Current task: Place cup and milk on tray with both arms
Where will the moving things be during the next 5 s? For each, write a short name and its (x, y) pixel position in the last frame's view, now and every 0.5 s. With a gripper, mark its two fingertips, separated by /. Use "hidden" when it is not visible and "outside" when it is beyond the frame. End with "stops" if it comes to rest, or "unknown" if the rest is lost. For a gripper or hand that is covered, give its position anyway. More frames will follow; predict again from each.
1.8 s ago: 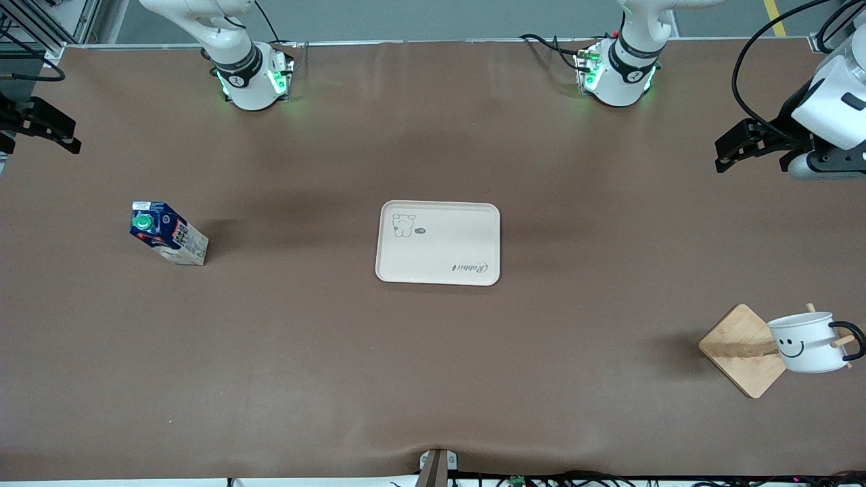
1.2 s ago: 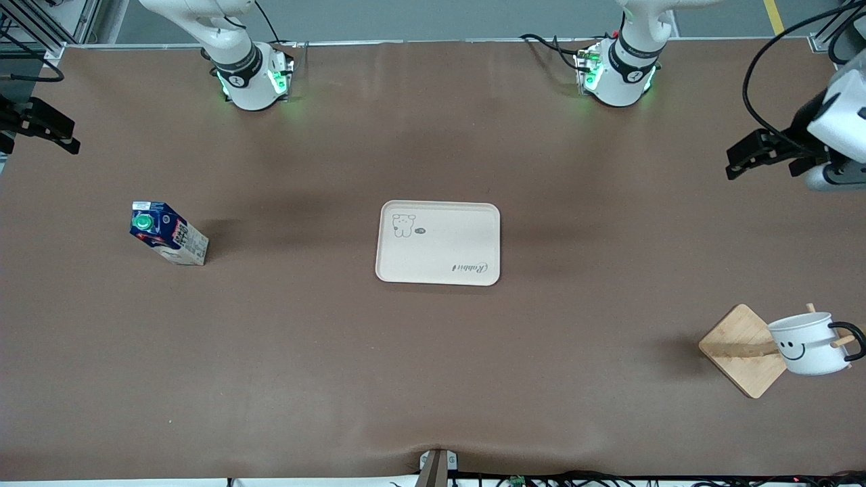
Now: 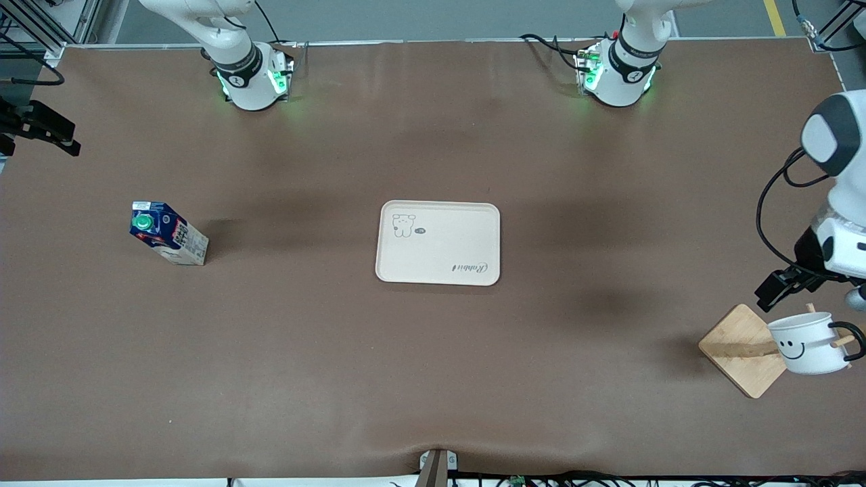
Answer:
blue and white milk carton: (169, 234) (169, 234) (169, 234) (169, 234) (169, 234) (169, 234) (169, 234) (169, 234) (170, 233) (165, 235) (147, 243)
white smiley mug: (809, 342) (809, 342) (809, 342) (809, 342) (809, 342) (809, 342) (810, 343) (805, 354) (767, 350) (671, 318) (562, 272)
robot's left gripper: (765, 309)/(806, 290) (756, 326)/(787, 306) (758, 332)/(785, 313) (760, 337)/(786, 320) (769, 337)/(795, 321) (774, 338)/(792, 327) (773, 337)/(779, 333) (767, 346)/(771, 344) (735, 343)/(738, 341) (639, 305)/(642, 304) (534, 253)/(537, 252)
robot's right gripper: (15, 151)/(76, 151) (22, 161)/(81, 161) (29, 171)/(85, 173) (79, 202)/(125, 203) (112, 228)/(153, 226) (112, 219)/(152, 217) (122, 218)/(160, 216) (130, 218)/(168, 216) (140, 217)/(168, 216) (137, 219)/(163, 218) (110, 224)/(139, 223)

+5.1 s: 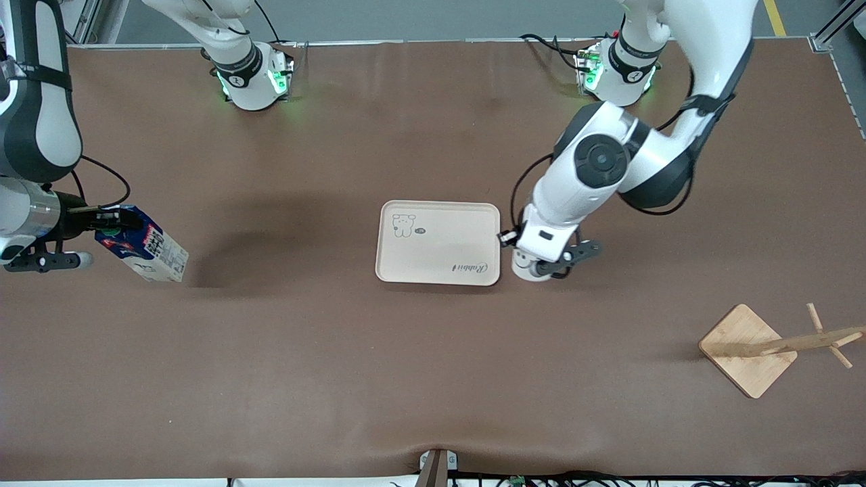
blue and white milk carton: (142, 245) (180, 225) (237, 214) (308, 206) (376, 209) hidden hidden hidden (411, 222) stops
white smiley mug: (536, 261) (489, 240) (481, 225) stops
robot's left gripper: (514, 244)/(517, 243) (460, 225)/(463, 224) (454, 222)/(456, 220) (450, 223)/(462, 217) (468, 245)/(503, 224) (570, 274)/(609, 251) (671, 267)/(721, 251) (743, 223)/(808, 214) (765, 180)/(828, 172) (751, 171)/(812, 165) (741, 171)/(800, 166)
robot's right gripper: (111, 226)/(139, 224) (149, 209)/(179, 207) (210, 197)/(239, 198) (294, 183)/(323, 186) (371, 194)/(398, 199) (401, 203)/(428, 205) (396, 205)/(426, 205) (389, 208)/(428, 209) (388, 210)/(426, 210) (381, 206)/(421, 207) (380, 208)/(420, 209)

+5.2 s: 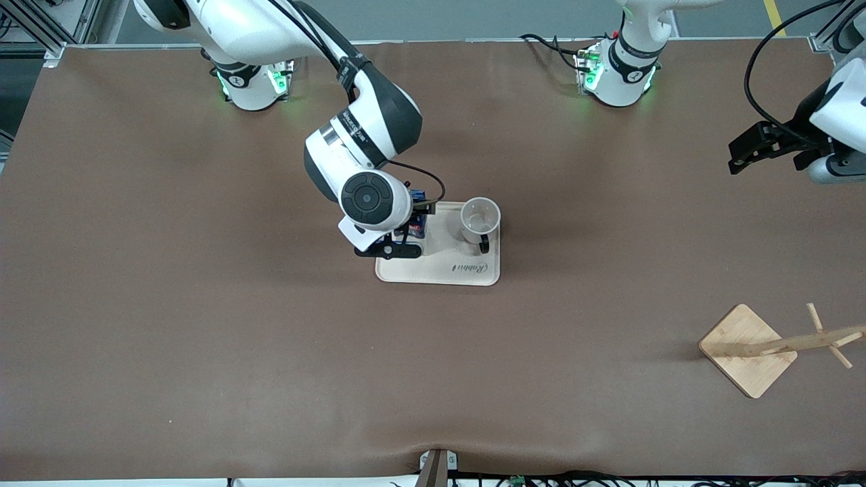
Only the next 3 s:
robot's right gripper: (381, 207)/(421, 208) (386, 204)/(427, 205) (360, 224)/(403, 228) (171, 225)/(219, 236) (34, 171)/(88, 184) (54, 137)/(109, 142) (29, 140)/(85, 146)

